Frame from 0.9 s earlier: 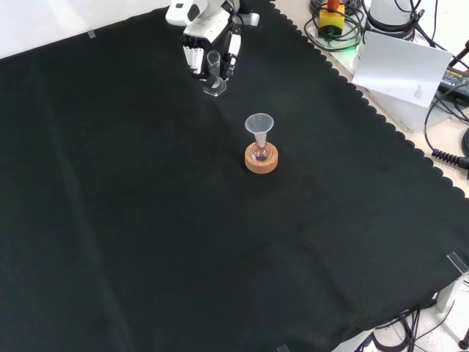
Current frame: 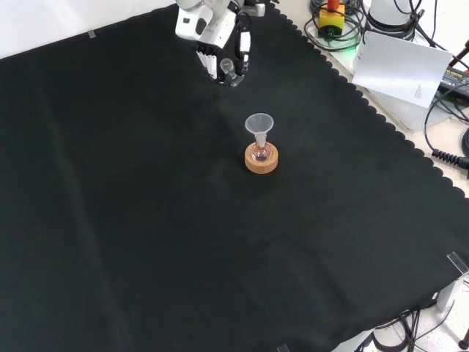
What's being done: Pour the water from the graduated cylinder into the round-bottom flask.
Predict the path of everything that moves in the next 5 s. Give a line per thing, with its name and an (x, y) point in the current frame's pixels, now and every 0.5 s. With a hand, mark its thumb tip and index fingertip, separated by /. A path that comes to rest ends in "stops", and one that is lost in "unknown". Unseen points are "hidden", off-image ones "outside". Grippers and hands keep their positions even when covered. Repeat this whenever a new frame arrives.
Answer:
clear graduated cylinder: (231, 72) (238, 73) (244, 77) (250, 83) (254, 87) (256, 89) (257, 89) stops
white five-fingered robot hand: (243, 72)/(226, 82) (251, 76)/(234, 89) (257, 78)/(240, 93) (263, 81)/(246, 100) (267, 84)/(250, 104) stops

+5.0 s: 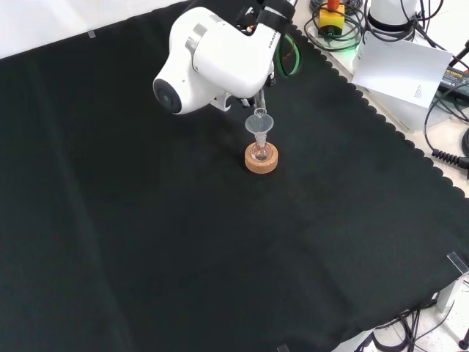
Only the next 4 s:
clear graduated cylinder: (259, 92) (259, 92) (259, 91) (260, 91) (260, 91) (261, 93) (260, 95) (256, 91) (250, 83)
white five-fingered robot hand: (270, 83)/(254, 104) (270, 82)/(254, 103) (270, 81)/(254, 103) (271, 81)/(254, 102) (271, 81)/(255, 102) (272, 83)/(256, 104) (272, 86)/(255, 107) (268, 82)/(250, 103) (262, 77)/(244, 96)

